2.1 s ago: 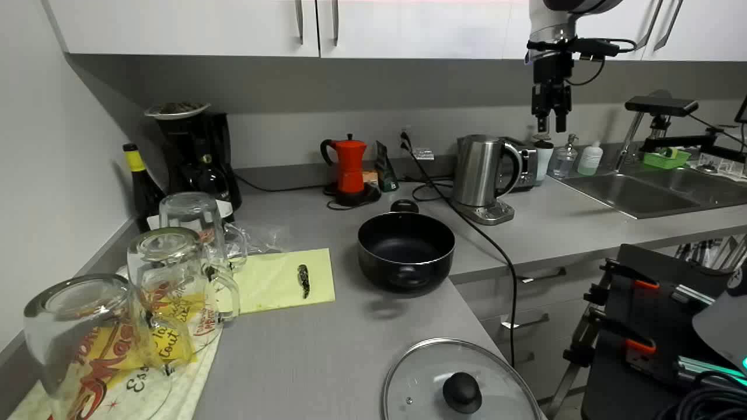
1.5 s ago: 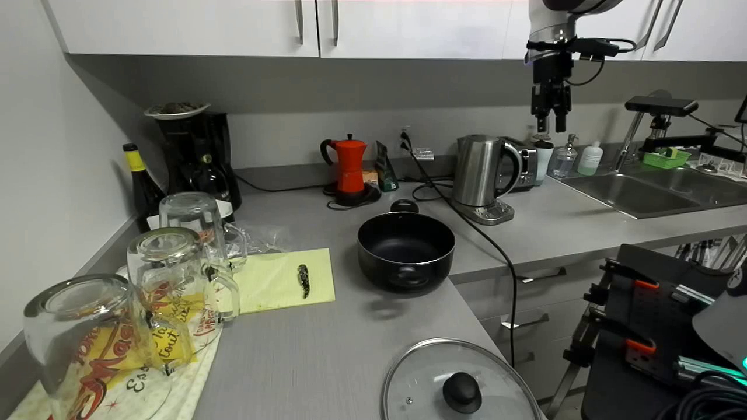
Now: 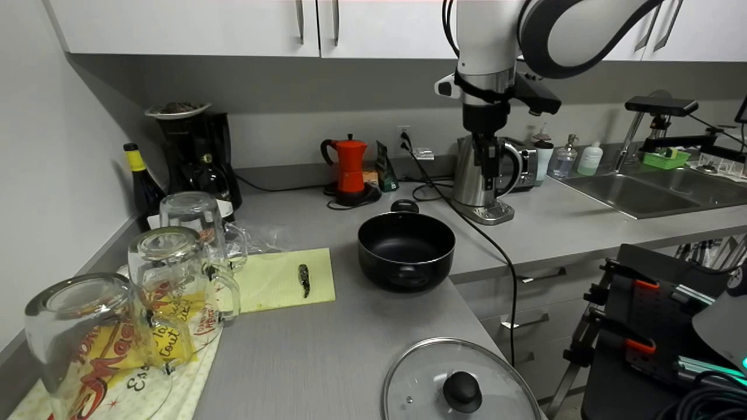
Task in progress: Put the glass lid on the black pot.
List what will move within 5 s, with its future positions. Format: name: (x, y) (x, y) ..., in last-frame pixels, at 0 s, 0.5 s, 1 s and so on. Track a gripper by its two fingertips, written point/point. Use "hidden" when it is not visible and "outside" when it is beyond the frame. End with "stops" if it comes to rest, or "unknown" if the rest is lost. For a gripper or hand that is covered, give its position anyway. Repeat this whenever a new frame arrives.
gripper: (478, 164)/(486, 188) (451, 191)/(468, 219) (416, 227)/(438, 258) (401, 269)/(431, 303) (409, 317)/(449, 354) (435, 356)/(483, 394) (443, 366)/(492, 404) (441, 366)/(488, 401) (446, 375)/(473, 396) (446, 377)/(471, 395) (452, 398)/(481, 418)

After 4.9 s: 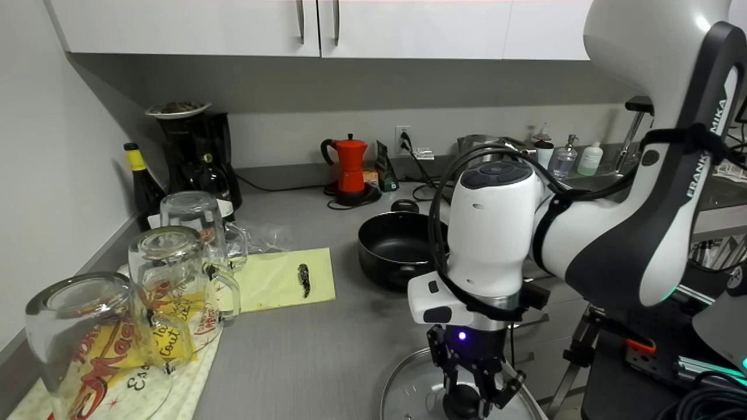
glass lid with black knob: (462, 412) (468, 414) (448, 372) (422, 320) (399, 266) (395, 206) (400, 203) (407, 205) (407, 213) (401, 221) (399, 228)
gripper: (450, 391)/(477, 411) (457, 400)/outside (440, 370)/(470, 394) (414, 306)/(438, 330) (399, 230)/(413, 249) (399, 178)/(404, 192) (412, 167)/(414, 178) (414, 177)/(414, 187) (410, 194)/(409, 203) (404, 202)/(403, 211) (402, 209)/(401, 218)

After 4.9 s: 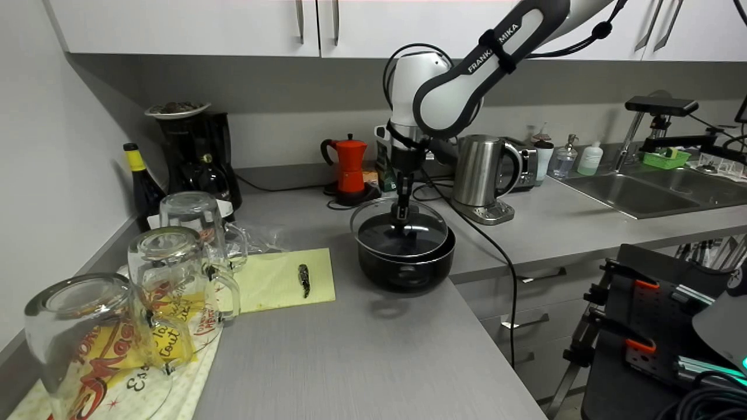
gripper: (402, 209)/(401, 218) (402, 210)/(401, 219) (400, 215)/(400, 224) (400, 219)/(401, 228) (401, 219)/(402, 228) (402, 219)/(402, 227) (404, 220)/(404, 231) (409, 222)/(410, 237) (405, 216)/(408, 233) (406, 199)/(414, 221) (410, 187)/(418, 210)

